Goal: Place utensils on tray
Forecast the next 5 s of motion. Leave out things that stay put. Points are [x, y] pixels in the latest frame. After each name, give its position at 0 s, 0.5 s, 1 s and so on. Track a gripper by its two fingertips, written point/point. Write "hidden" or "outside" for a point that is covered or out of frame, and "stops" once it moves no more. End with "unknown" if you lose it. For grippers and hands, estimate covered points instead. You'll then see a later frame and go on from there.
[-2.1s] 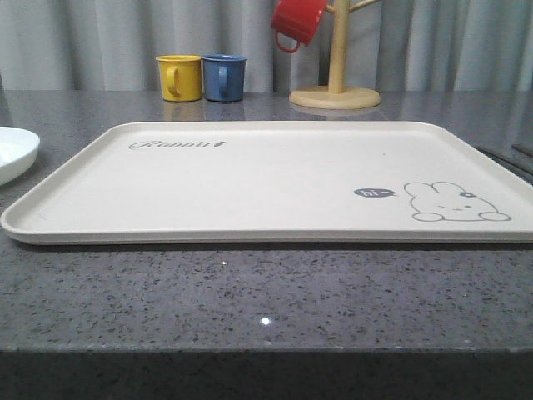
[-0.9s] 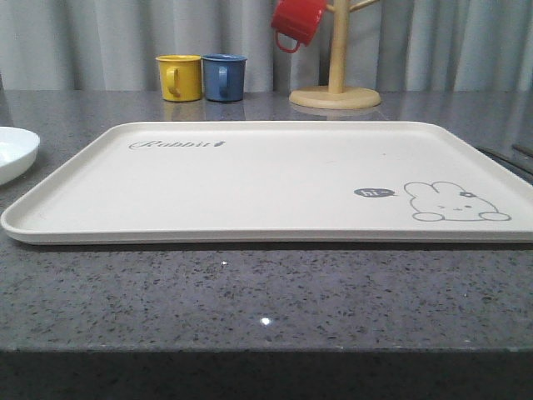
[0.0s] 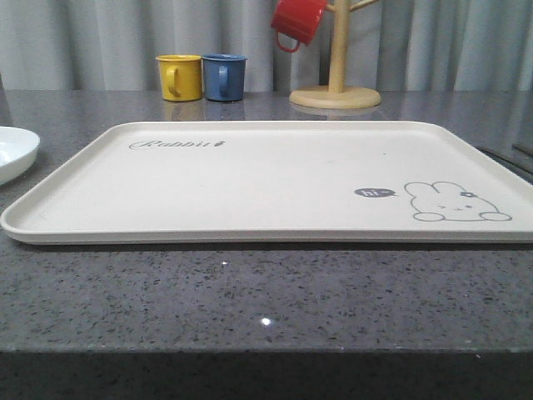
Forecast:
white plate: [15, 153] [15, 153] [15, 153] [15, 153] [15, 153] [16, 151] [42, 118] [70, 87] [192, 164] [192, 169] [192, 169]
robot's left gripper: outside outside outside outside outside outside outside outside [116, 130]/[117, 130] [106, 136]/[130, 130] outside

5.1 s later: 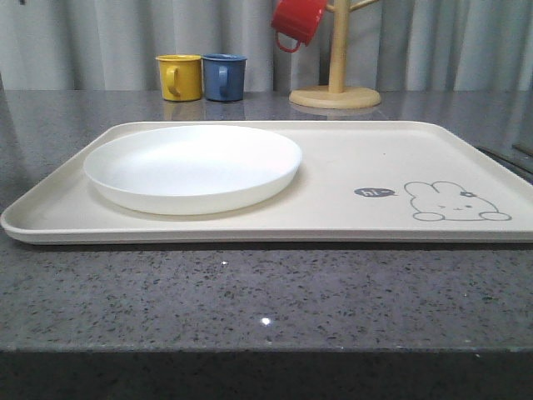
metal fork: [510, 162] [510, 162] [510, 162] [510, 162] [510, 162] [510, 162] [512, 164] [505, 117] [459, 120] [393, 163] [356, 188]
robot's right gripper: outside outside outside outside outside outside outside outside [425, 134]/[434, 135] [359, 172]/[368, 174] [334, 167]/[367, 176]

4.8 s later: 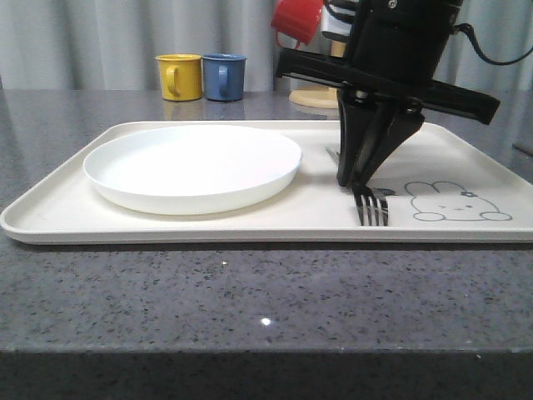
pair of metal chopsticks: [524, 150] [524, 150] [524, 150] [524, 150] [524, 150] [522, 151] [509, 148] [452, 132] [415, 174] [408, 184] [406, 184]
robot's right gripper: [351, 171]/[363, 174] [354, 153]/[394, 161] outside outside outside outside outside [469, 90]/[486, 94] [417, 171]/[435, 175] [397, 170]/[435, 179] [520, 39]/outside

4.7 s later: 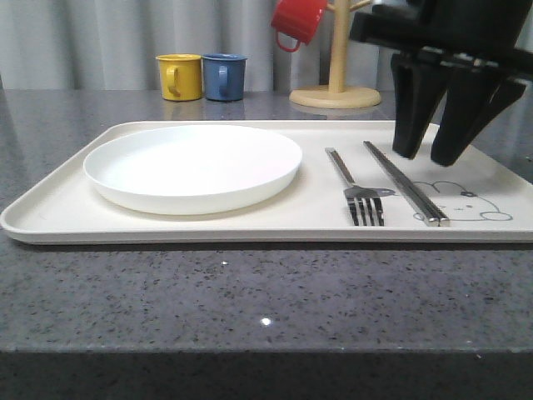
metal spoon: hidden hidden hidden hidden hidden hidden hidden [505, 109] [480, 173] [477, 186] [478, 188]
robot's right gripper: [407, 147]/[446, 156] outside outside outside outside outside outside [503, 98]/[514, 100] [443, 146]/[453, 148] [450, 157]/[470, 159] [451, 113]/[487, 117]

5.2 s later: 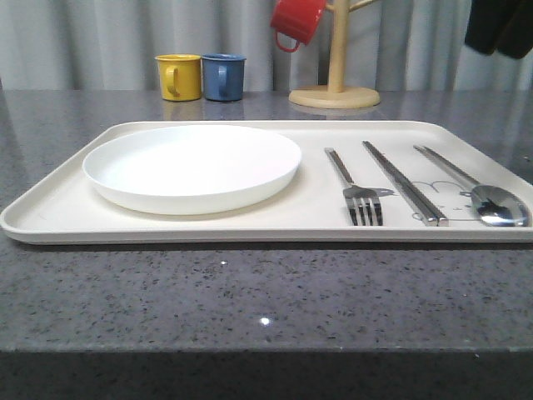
robot's right gripper: [490, 35]/[529, 40] outside outside outside outside outside outside outside outside outside outside

